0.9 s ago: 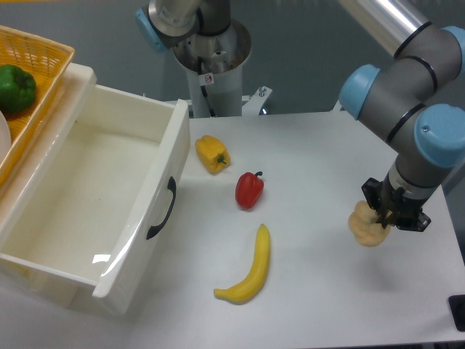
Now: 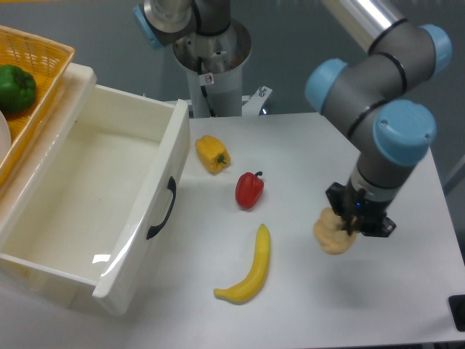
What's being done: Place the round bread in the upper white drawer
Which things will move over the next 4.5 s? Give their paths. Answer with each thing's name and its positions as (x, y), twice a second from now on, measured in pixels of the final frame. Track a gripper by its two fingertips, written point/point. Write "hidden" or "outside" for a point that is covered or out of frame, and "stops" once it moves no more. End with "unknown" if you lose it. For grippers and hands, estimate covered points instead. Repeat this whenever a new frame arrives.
round bread: (334, 231) (265, 215) (196, 198) (137, 184) (96, 166) (87, 147) (84, 153) stops
gripper: (350, 230)/(350, 230) (286, 224)/(286, 224) (216, 195)/(216, 195) (144, 188)/(144, 188) (119, 182)/(96, 162) (124, 186)/(88, 153) (155, 197)/(115, 167) (243, 207)/(203, 181) (311, 220)/(274, 193) (355, 230)/(321, 202)

